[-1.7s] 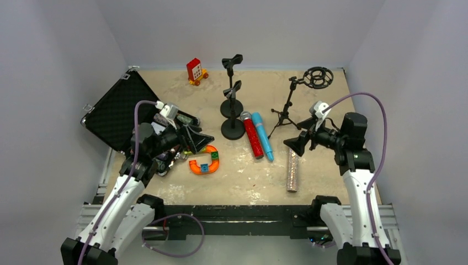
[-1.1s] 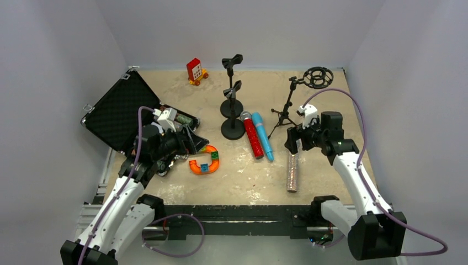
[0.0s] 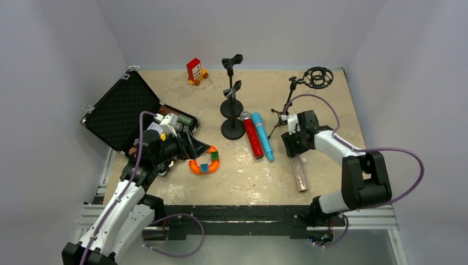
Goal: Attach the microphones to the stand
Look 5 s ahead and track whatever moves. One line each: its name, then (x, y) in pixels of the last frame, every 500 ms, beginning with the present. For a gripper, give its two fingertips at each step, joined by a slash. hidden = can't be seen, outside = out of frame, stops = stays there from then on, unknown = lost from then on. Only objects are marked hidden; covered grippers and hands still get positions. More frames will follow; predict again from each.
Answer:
silver glitter microphone: (298, 165) (300, 165) (300, 164) (301, 162) (303, 141) (305, 119) (315, 86) (324, 54) (330, 31) (328, 37) (328, 44)
robot's left gripper: (195, 145)/(209, 146) (199, 147)/(211, 149) (198, 147)/(210, 150) (198, 148)/(210, 151) (200, 146)/(211, 151) (209, 127)/(219, 139) (243, 98)/(251, 117) (276, 90)/(284, 103) (286, 88)/(293, 99) (294, 96)/(295, 98) (295, 96)/(296, 98)
robot's right gripper: (289, 155)/(298, 150) (285, 152)/(290, 146) (285, 158)/(292, 148) (286, 158)/(290, 153) (284, 159)/(288, 152) (277, 149)/(278, 140) (306, 83)/(314, 71) (331, 17)/(344, 12) (332, 11)/(343, 8) (325, 22)/(336, 19) (326, 33)/(337, 29)

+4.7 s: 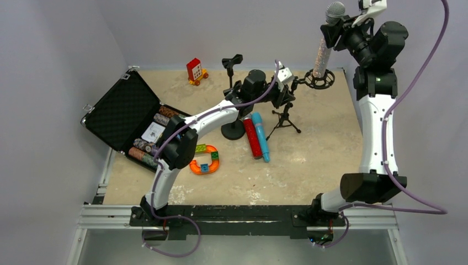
silver glitter microphone: (327, 40) (328, 47) (326, 51) (325, 56) (321, 66) (318, 75) (313, 80) (310, 88) (311, 90) (312, 87) (314, 86)
robot's left gripper: (295, 96)/(295, 98) (295, 96)/(296, 98) (294, 98)/(295, 99) (292, 99)/(293, 101) (291, 100)/(292, 102) (291, 101)/(291, 102) (290, 101)/(291, 102) (290, 101)/(291, 102) (290, 101)/(291, 102) (290, 101)/(291, 102) (285, 106)/(291, 114)
robot's right gripper: (325, 25)/(335, 22) (325, 38)/(337, 33) (322, 43)/(334, 38) (329, 44)/(339, 43) (333, 61)/(342, 63) (317, 65)/(326, 66) (309, 70)/(318, 69) (305, 82)/(315, 80) (308, 82)/(317, 79) (307, 80)/(316, 75) (309, 78)/(318, 73)

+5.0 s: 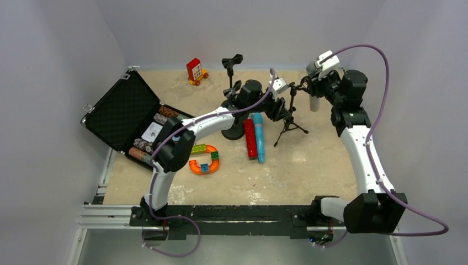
silver glitter microphone: (314, 86) (318, 86) (322, 87) stops
robot's left gripper: (285, 106)/(290, 114) (283, 106)/(291, 117) (284, 102)/(292, 113) (281, 98)/(289, 111) (262, 95)/(273, 112) (215, 124)/(231, 140) (209, 147)/(225, 156) (215, 122)/(232, 128) (225, 111)/(238, 118) (230, 104)/(236, 108) (234, 104)/(234, 105)
robot's right gripper: (309, 78)/(318, 73) (309, 79)/(323, 72) (310, 83)/(332, 76) (320, 73)/(345, 64) (303, 102)/(324, 82) (286, 149)/(292, 127) (284, 156)/(291, 135) stops

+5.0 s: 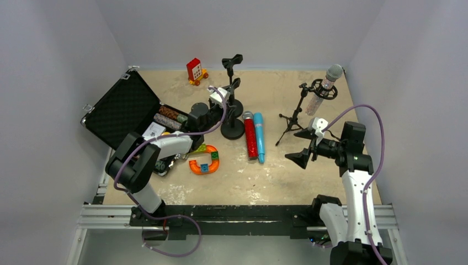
black round-base microphone stand: (233, 113) (229, 118) (229, 128) (231, 141) (234, 154) (236, 161) stops
robot's left gripper: (234, 104)/(234, 105) (232, 105)/(233, 106) (233, 126)/(233, 127) (235, 155)/(236, 156) (239, 154)/(240, 154) (241, 150)/(242, 153) (229, 146)/(236, 161) (202, 142)/(218, 155) (185, 140)/(204, 154) (181, 140)/(199, 154) (181, 140)/(199, 155)
robot's right gripper: (285, 155)/(294, 134) (285, 155)/(294, 135) (285, 155)/(294, 135) (285, 155)/(293, 135) (285, 155)/(293, 135) (285, 155)/(293, 136) (285, 155)/(293, 136) (272, 156)/(278, 138) (258, 144)/(269, 131) (243, 136)/(255, 129) (243, 139)/(254, 134)

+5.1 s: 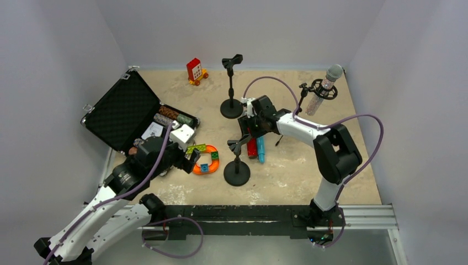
red glitter microphone: (250, 135) (252, 134) (250, 130) (258, 120) (265, 124) (265, 129) (264, 131) (263, 134) (262, 137) stops
blue microphone: (260, 137) (272, 138) stops
robot's left gripper: (181, 140)/(199, 155) (181, 140)/(199, 155) (181, 141)/(199, 156) (181, 141)/(199, 157) (186, 143)/(202, 161) (188, 144)/(203, 163) (189, 145)/(204, 164) (189, 145)/(204, 164) (197, 147)/(209, 169) (210, 145)/(218, 170) (215, 141)/(223, 165)
robot's right gripper: (243, 139)/(255, 134) (249, 144)/(258, 140) (250, 139)/(257, 136) (259, 133)/(264, 127) (268, 139)/(270, 130) (269, 142)/(270, 133) (269, 144)/(270, 135) (269, 146)/(269, 136) (268, 150)/(267, 140) (269, 152)/(268, 142) (269, 153)/(268, 143)

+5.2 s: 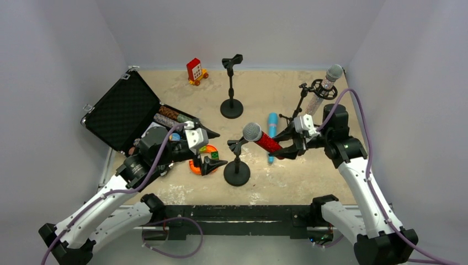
red glitter microphone: (263, 141) (262, 133) (258, 129) (253, 129) (249, 135) (249, 136) (249, 139) (249, 139) (249, 139) (271, 135) (290, 131)
black round-base microphone stand: (237, 163) (237, 163) (237, 163) (237, 163) (238, 163) (239, 164) (239, 168) (239, 168) (239, 168) (259, 163) (276, 159)
robot's left gripper: (220, 136)/(227, 161) (228, 130)/(237, 153) (233, 133)/(242, 150) (237, 142)/(239, 146) (238, 142)/(241, 150) (235, 138)/(243, 155) (230, 138)/(239, 159) (224, 145)/(233, 166) (220, 149)/(228, 170) (212, 150)/(222, 172) (210, 152)/(219, 173)
robot's right gripper: (269, 152)/(268, 141) (267, 145)/(267, 136) (265, 137)/(266, 128) (257, 140)/(256, 131) (250, 146)/(248, 137) (248, 148)/(246, 139) (252, 155)/(247, 133) (252, 155)/(245, 132) (246, 150)/(242, 139) (260, 147)/(258, 135) (294, 130)/(299, 120)

